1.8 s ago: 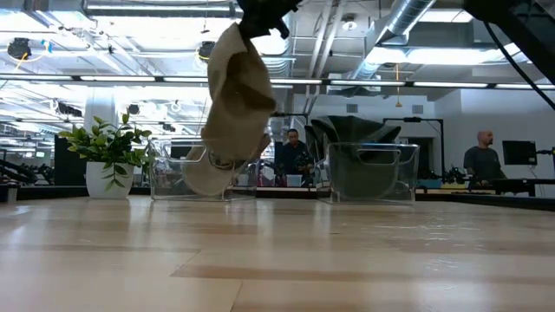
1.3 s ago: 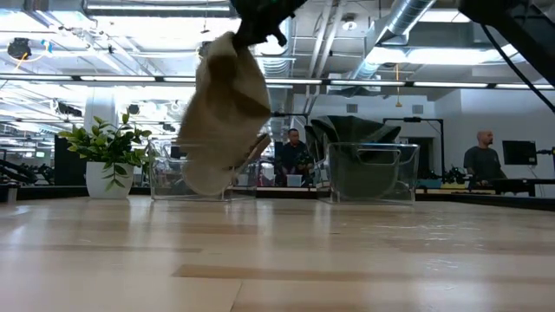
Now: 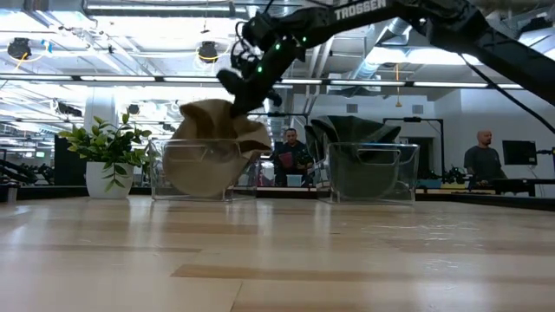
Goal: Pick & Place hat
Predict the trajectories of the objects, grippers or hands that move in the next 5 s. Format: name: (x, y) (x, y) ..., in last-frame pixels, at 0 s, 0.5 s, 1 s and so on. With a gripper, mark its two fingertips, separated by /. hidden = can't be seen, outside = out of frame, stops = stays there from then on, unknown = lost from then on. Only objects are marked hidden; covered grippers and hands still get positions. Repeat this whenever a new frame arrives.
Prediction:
beige bucket hat: (216, 146) (215, 149) (214, 152) (213, 152) (213, 152) (213, 153) (212, 158) (218, 159) stops
robot's left gripper: outside outside outside (158, 61)/(158, 56) (158, 83)/(159, 77) (158, 82)/(159, 76) (154, 80)/(152, 73) (153, 81)/(152, 74) (153, 80)/(151, 73) (122, 36)/(111, 24) (136, 28)/(125, 10)
robot's right gripper: (232, 112)/(232, 112) (227, 120)/(232, 120) (234, 127)/(245, 122) (235, 87)/(247, 88) (242, 90)/(252, 93) (226, 82)/(226, 82) (221, 141)/(221, 141) (242, 121)/(242, 121) (240, 99)/(240, 99) (253, 43)/(253, 43) outside

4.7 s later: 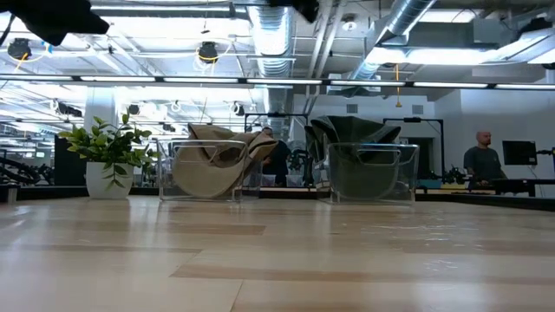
robot's left gripper: (107, 27)/(90, 10) (182, 20)/outside (174, 10)/outside (135, 69)/(125, 50) (135, 61)/(126, 40) stops
robot's right gripper: (267, 12)/(267, 12) (403, 8)/(403, 8) (490, 81)/(490, 81) (494, 104)/(494, 104) (494, 104)/(494, 104) (490, 97)/(490, 97) stops

